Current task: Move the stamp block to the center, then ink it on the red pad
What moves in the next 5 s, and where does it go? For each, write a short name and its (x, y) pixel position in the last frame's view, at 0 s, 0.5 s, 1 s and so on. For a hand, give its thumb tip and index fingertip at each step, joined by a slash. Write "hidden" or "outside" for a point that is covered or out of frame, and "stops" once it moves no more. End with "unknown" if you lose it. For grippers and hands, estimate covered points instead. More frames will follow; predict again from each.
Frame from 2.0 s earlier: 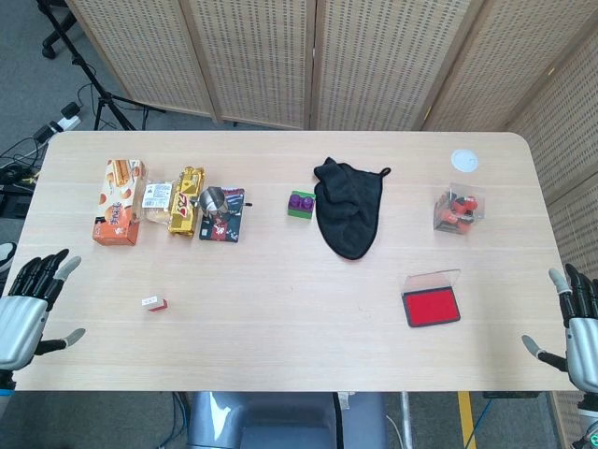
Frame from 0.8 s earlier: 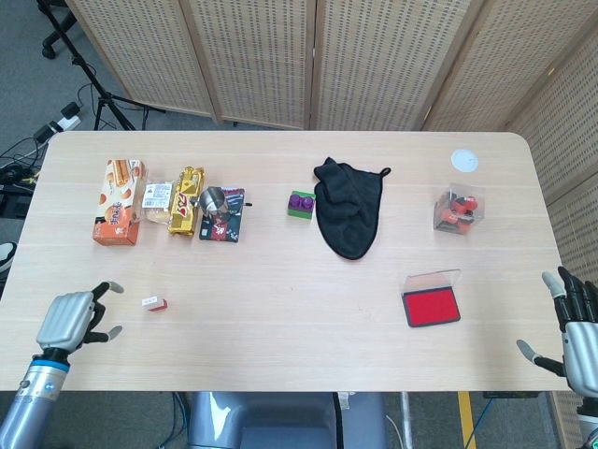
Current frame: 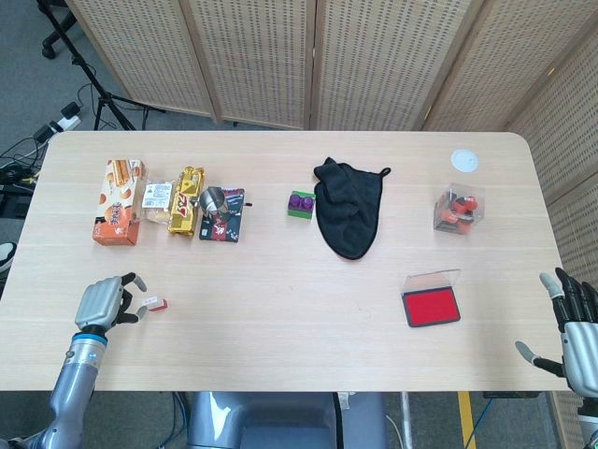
small white and red stamp block: (154, 303) (154, 303) (155, 302) (185, 287) (243, 284) (280, 280) (294, 273) stops
left robot hand: (146, 308)/(145, 289) (152, 308)/(152, 293) (152, 307)/(151, 296) (182, 291)/(183, 281) (240, 288)/(243, 279) (276, 284)/(281, 275) (289, 279)/(295, 267) (293, 279)/(298, 266) (293, 281)/(302, 258) (283, 270)/(304, 212) (194, 236)/(205, 164)
right robot hand: (516, 342)/(541, 274) (517, 342)/(542, 274) (518, 342)/(543, 274) (517, 341)/(542, 273) (516, 336)/(541, 269) (520, 332)/(548, 265) (527, 330)/(557, 263) (531, 328)/(562, 263) (533, 329)/(564, 263) (531, 330)/(562, 264) (528, 307)/(555, 239)

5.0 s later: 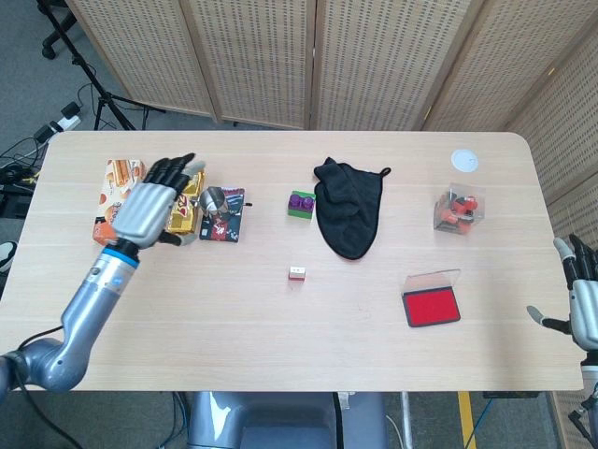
small white and red stamp block: (297, 273) (297, 273) (297, 273) (297, 273) (297, 273) (297, 273) (297, 273) (297, 273) (299, 271) (322, 261) (396, 264)
left robot hand: (194, 236)/(205, 164) (91, 254)/(65, 178) (81, 265)/(58, 188) (80, 269)/(60, 192) (80, 270)/(62, 194) (81, 270)/(62, 194) (79, 269)/(60, 193) (80, 270)/(62, 194) (81, 271)/(63, 194) (84, 273)/(68, 198) (90, 278)/(77, 203)
right robot hand: (528, 307)/(555, 239) (457, 266)/(460, 193) (360, 262)/(351, 204) (318, 272)/(308, 230) (305, 282)/(296, 250) (301, 281)/(292, 259) (295, 279)/(292, 265) (293, 278)/(292, 265) (295, 276)/(295, 264) (320, 265)/(319, 255) (397, 270)/(395, 260)

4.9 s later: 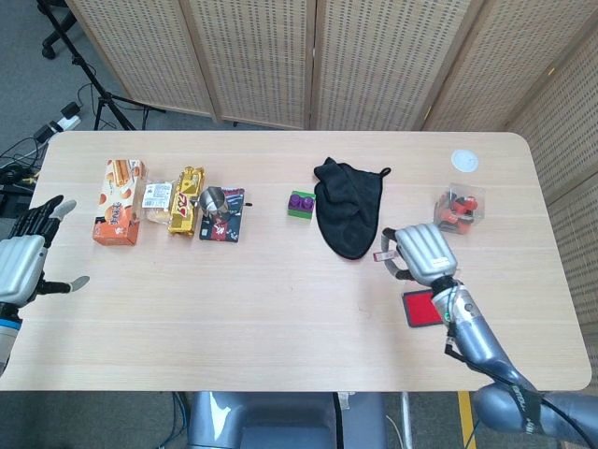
small white and red stamp block: (386, 255) (436, 300) (435, 309) (433, 305) (430, 304) (428, 305) (428, 307) (424, 303) (391, 305) (369, 310) (364, 314)
left robot hand: (89, 278)/(76, 202) (93, 281)/(82, 206) (96, 282)/(85, 207) (96, 282)/(87, 208) (97, 283)/(88, 209) stops
right robot hand: (387, 261)/(385, 251) (437, 306)/(436, 296) (435, 313)/(434, 304) (433, 309)/(432, 299) (430, 309)/(428, 299) (427, 310)/(425, 300) (426, 312)/(425, 302) (424, 307)/(424, 298) (393, 310)/(391, 301) (370, 314)/(367, 305) (366, 318)/(362, 308)

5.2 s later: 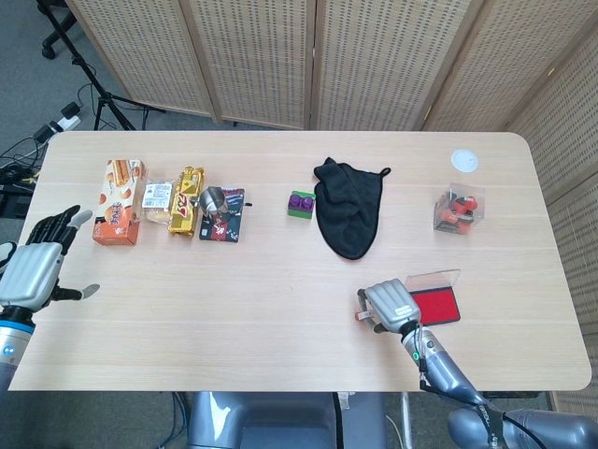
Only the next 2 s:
left robot hand: (99, 285)/(92, 211) (100, 285)/(93, 212) (99, 285)/(92, 212) (98, 285)/(90, 211) (91, 296)/(83, 220)
right robot hand: (366, 319)/(363, 310) (367, 320)/(363, 311) (369, 319)/(363, 307) (370, 318)/(362, 302) (423, 294)/(425, 234)

